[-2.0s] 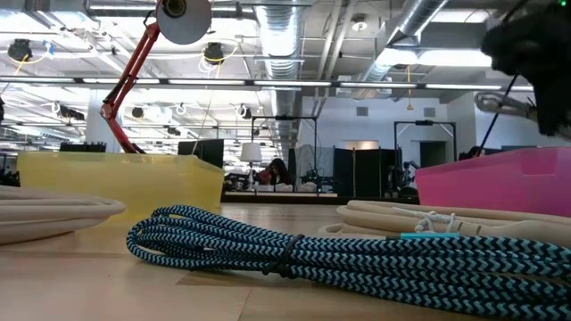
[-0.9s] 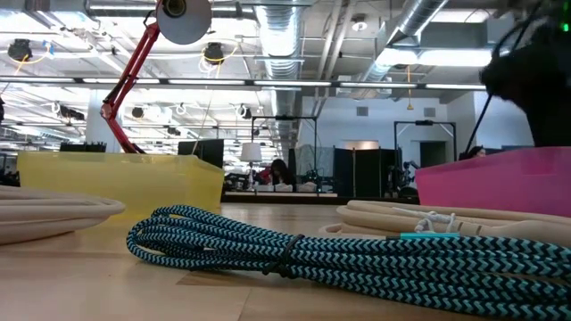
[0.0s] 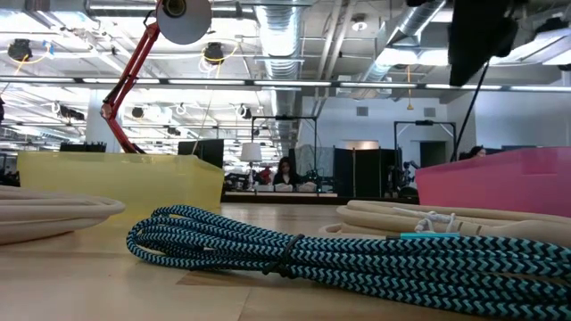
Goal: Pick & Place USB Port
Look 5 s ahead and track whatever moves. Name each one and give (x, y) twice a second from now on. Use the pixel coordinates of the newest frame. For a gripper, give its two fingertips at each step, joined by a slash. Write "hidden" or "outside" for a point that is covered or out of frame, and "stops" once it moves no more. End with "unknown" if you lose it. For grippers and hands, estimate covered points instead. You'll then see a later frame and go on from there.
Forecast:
white coiled cable: (459, 226) (459, 226) (459, 226) (458, 226) (456, 226) (405, 199) (329, 132) (323, 43) (322, 4) (316, 5) (314, 3)
blue and black braided cable: (361, 259) (361, 259) (361, 259) (361, 259) (361, 259) (338, 266) (308, 274) stops
robot's right gripper: (455, 61)/(456, 82) (447, 148)/(441, 160) (447, 234)/(442, 230) (434, 248)/(433, 241) (428, 245)/(428, 244) (387, 221)/(387, 221) (326, 145)/(326, 145) (319, 41)/(320, 42) (322, 4)/(323, 5) (321, 0)/(322, 1) outside

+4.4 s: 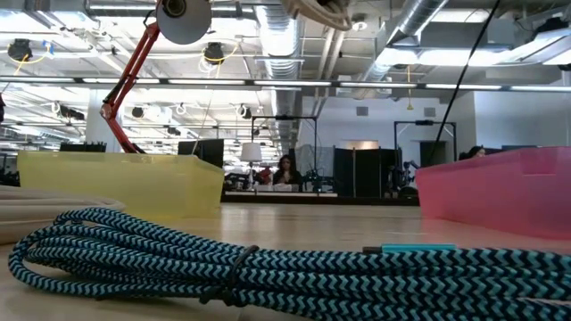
white coiled cable: (317, 5) (314, 4) (312, 2) (308, 1) (302, 2) (296, 4) (292, 9) (270, 25) (222, 54) (175, 83) (133, 119)
robot's left gripper: outside outside outside outside outside outside outside outside outside (180, 45)/(180, 44) (152, 97)/(153, 96)
robot's right gripper: (322, 2)/(323, 2) outside outside outside outside outside outside outside outside outside outside

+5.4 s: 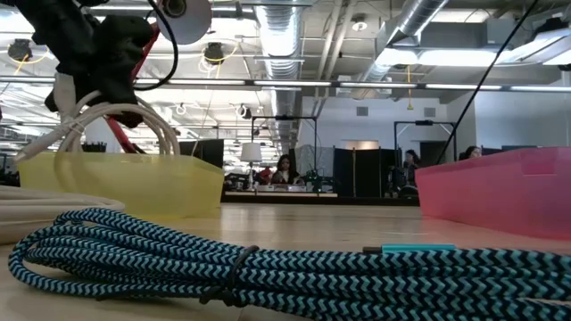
robot's left gripper: (139, 127)/(143, 124) (146, 123)/(159, 111) (209, 41)/(215, 23) outside outside outside outside outside outside outside outside

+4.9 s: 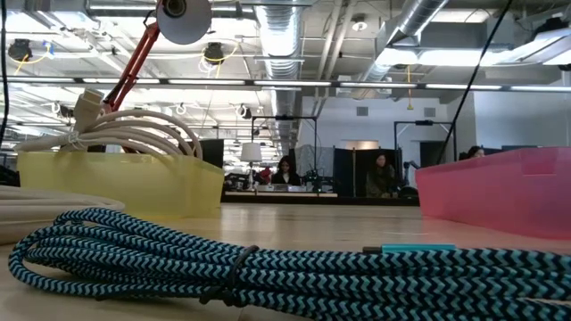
blue and black braided cable: (308, 274) (308, 274) (308, 274) (308, 274) (308, 274) (308, 274) (308, 274) (308, 274) (319, 272) (320, 162) (331, 44)
robot's right gripper: outside outside outside outside outside (331, 26)/(353, 80) (340, 120)/(364, 171) (423, 199)/(420, 229) (463, 319)/(450, 318) (412, 224)/(412, 225) (400, 28)/(401, 29)

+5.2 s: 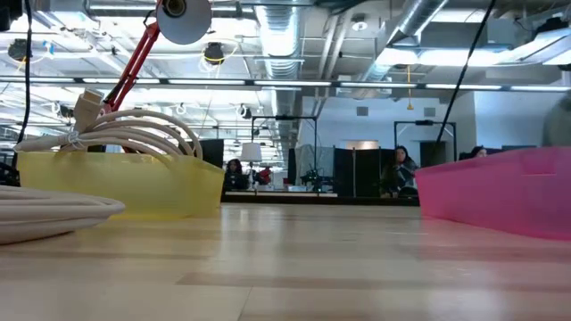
blue and black braided cable: (339, 2) (486, 24) (526, 87) (533, 145) hidden hidden hidden hidden hidden hidden hidden
robot's right gripper: outside (483, 25)/(483, 26) (552, 86)/(553, 87) outside outside outside (543, 81)/(557, 104) outside outside outside outside

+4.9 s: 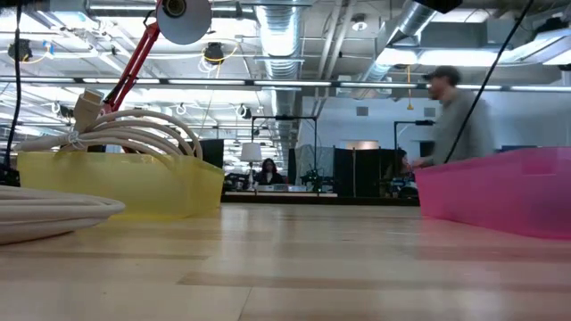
white coiled cable: (120, 145) (120, 145) (120, 145) (120, 145) (120, 145) (120, 145) (120, 145) (120, 145) (120, 145) (105, 144) (104, 144)
white coiled cable: (37, 214) (37, 214) (37, 214) (36, 214) (30, 192) (34, 96) hidden (172, 48) (169, 98) (150, 152) (150, 174)
robot's left gripper: outside outside outside outside outside (11, 127)/(11, 126) outside (163, 69)/(164, 68) (144, 109)/(145, 109) (114, 161)/(115, 161) (115, 158)/(129, 158)
robot's right gripper: outside outside outside outside outside outside outside outside/(347, 5) stops

